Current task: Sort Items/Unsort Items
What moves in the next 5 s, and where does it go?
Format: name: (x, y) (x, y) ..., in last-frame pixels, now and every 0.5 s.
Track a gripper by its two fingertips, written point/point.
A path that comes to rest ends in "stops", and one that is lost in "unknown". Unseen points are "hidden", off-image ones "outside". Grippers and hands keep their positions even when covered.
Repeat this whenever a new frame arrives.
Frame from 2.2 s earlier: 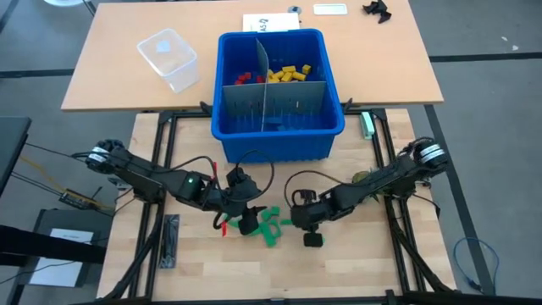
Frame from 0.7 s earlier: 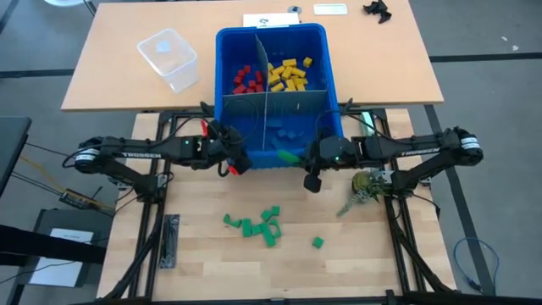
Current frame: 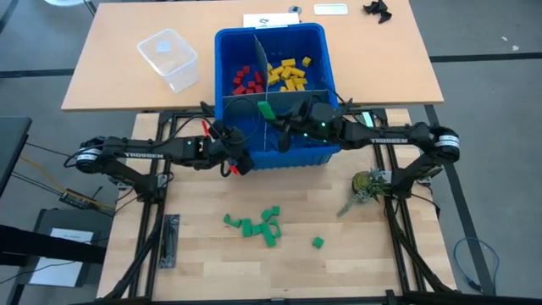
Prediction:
green arch block: (232, 222) (232, 222) (232, 222) hidden hidden hidden hidden (247, 155) (242, 125) (238, 105) hidden
robot's left gripper: (242, 136)/(251, 147) (243, 136)/(252, 147) (242, 132)/(250, 144) (245, 185)/(245, 200) (235, 210)/(233, 224) (235, 217)/(231, 227) (241, 218)/(240, 220) (248, 157)/(248, 159) (232, 110)/(234, 111) (239, 108)/(244, 114) (248, 146)/(250, 157)
robot's right gripper: (266, 120)/(267, 118) (248, 126)/(251, 120) (279, 148)/(280, 137) (300, 201)/(299, 189) (295, 225)/(295, 214) (302, 236)/(303, 226) (304, 231)/(307, 222) (298, 225)/(301, 216) (292, 213)/(295, 204) stops

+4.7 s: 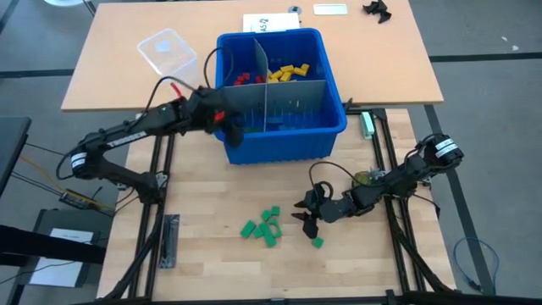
green rectangular block: (248, 229) (248, 229) (248, 229) (248, 229) (248, 229) hidden hidden hidden hidden hidden (256, 111)
robot's left gripper: (242, 114)/(247, 122) (248, 170)/(249, 181) (247, 206)/(245, 217) (249, 215)/(249, 228) (247, 216)/(249, 228) (231, 199)/(235, 210) (228, 202)/(235, 211) (225, 206)/(230, 215) (228, 207)/(230, 214) (253, 168)/(256, 177) (257, 94)/(262, 101)

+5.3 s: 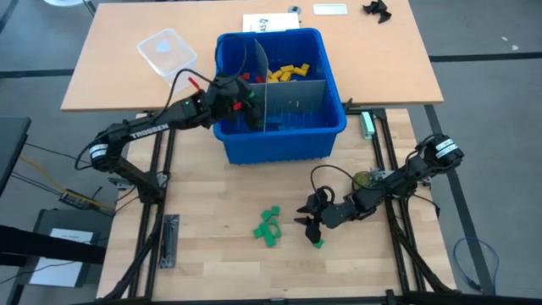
green rectangular block: (252, 96) (247, 123) stops
green cube: (318, 242) hidden (318, 242) hidden hidden hidden (271, 151) (264, 131) (259, 119) stops
robot's left gripper: (250, 88)/(257, 96) (252, 103)/(261, 118) (255, 159)/(259, 174) (255, 173)/(260, 188) (255, 174)/(260, 187) (245, 166)/(251, 180) (231, 162)/(237, 176) (231, 160)/(237, 174) (244, 192)/(248, 205) (257, 221)/(258, 234) (256, 226)/(257, 239)
robot's right gripper: (295, 220)/(297, 212) (297, 231)/(298, 221) (324, 248)/(319, 238) (323, 251)/(314, 240) (317, 245)/(312, 239) (303, 222)/(299, 215) (265, 142)/(268, 133) (245, 112)/(251, 100) (281, 146)/(284, 128) (297, 167)/(299, 150) (295, 166)/(298, 149)

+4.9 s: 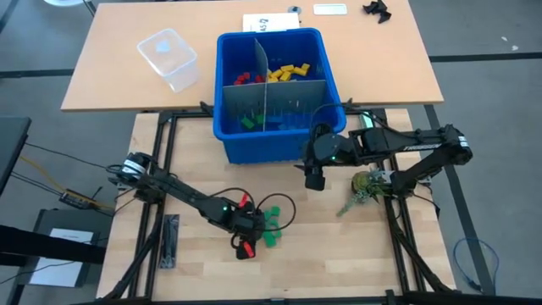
green cube: hidden hidden hidden hidden (231, 108) (236, 117) stops
robot's left gripper: (255, 229)/(256, 242) (259, 225)/(261, 236) (259, 220)/(260, 227) (241, 142)/(246, 148) (227, 98)/(237, 105) (233, 111)/(244, 124) (237, 139)/(245, 152) stops
robot's right gripper: (296, 166)/(298, 149) (295, 166)/(298, 149) (296, 170)/(298, 153) (296, 172)/(299, 155) (292, 170)/(296, 153) (288, 180)/(290, 163) (281, 202)/(279, 187) (281, 206)/(278, 194) stops

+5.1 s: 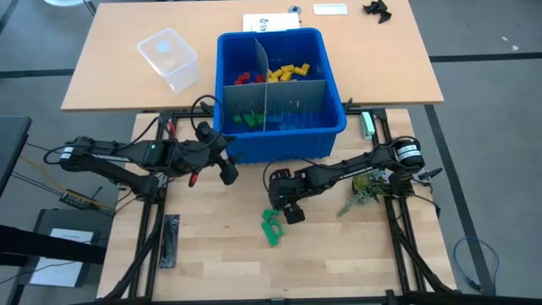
green cube: (275, 210) hidden hidden hidden (276, 202) (269, 153) (258, 108) (258, 115) (261, 125) stops
robot's left gripper: (236, 137)/(245, 151) (235, 139)/(244, 152) (235, 140)/(243, 153) (235, 141)/(244, 155) (235, 140)/(243, 154) (232, 128)/(242, 142) (235, 131)/(243, 146) (236, 139)/(243, 154) (253, 184)/(254, 200) (270, 208)/(265, 223) (269, 209)/(264, 221)
robot's right gripper: (281, 209)/(276, 193) (283, 211)/(276, 196) (282, 216)/(272, 203) (278, 216)/(272, 208) (280, 214)/(277, 207) (269, 163)/(270, 154) (256, 104)/(260, 97) (253, 115)/(260, 100) (296, 171)/(296, 153) (298, 186)/(298, 169) (299, 189)/(299, 172)

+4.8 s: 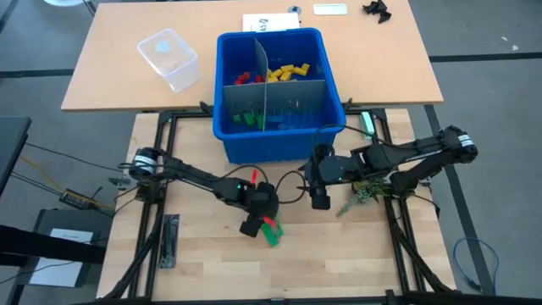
green cube: hidden hidden hidden (254, 108) (246, 87) hidden (253, 128) stops
robot's left gripper: (270, 207)/(265, 221) (269, 208)/(267, 215) (275, 182)/(273, 190) (249, 98)/(253, 106) (241, 85)/(251, 99) (267, 148)/(269, 167) (281, 195)/(277, 211) (283, 218)/(276, 228) (280, 221)/(277, 226) (280, 223)/(280, 223) (286, 211)/(285, 213)
robot's right gripper: (298, 188)/(298, 171) (299, 189)/(299, 173) (313, 188)/(313, 172) (310, 184)/(311, 169) (308, 180)/(311, 165) (310, 182)/(312, 167) stops

